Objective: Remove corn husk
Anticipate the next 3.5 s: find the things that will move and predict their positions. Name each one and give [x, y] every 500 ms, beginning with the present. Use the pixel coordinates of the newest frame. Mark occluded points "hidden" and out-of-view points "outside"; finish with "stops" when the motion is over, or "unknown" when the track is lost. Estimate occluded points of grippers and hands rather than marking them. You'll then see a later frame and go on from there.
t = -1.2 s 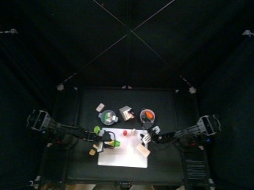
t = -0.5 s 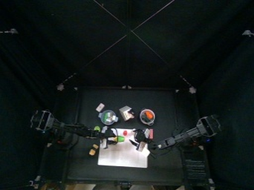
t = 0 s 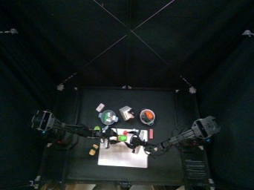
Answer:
green corn husk: [122, 138] [123, 139] [124, 139] [124, 139] [124, 138] [124, 137] [125, 136] [127, 135]

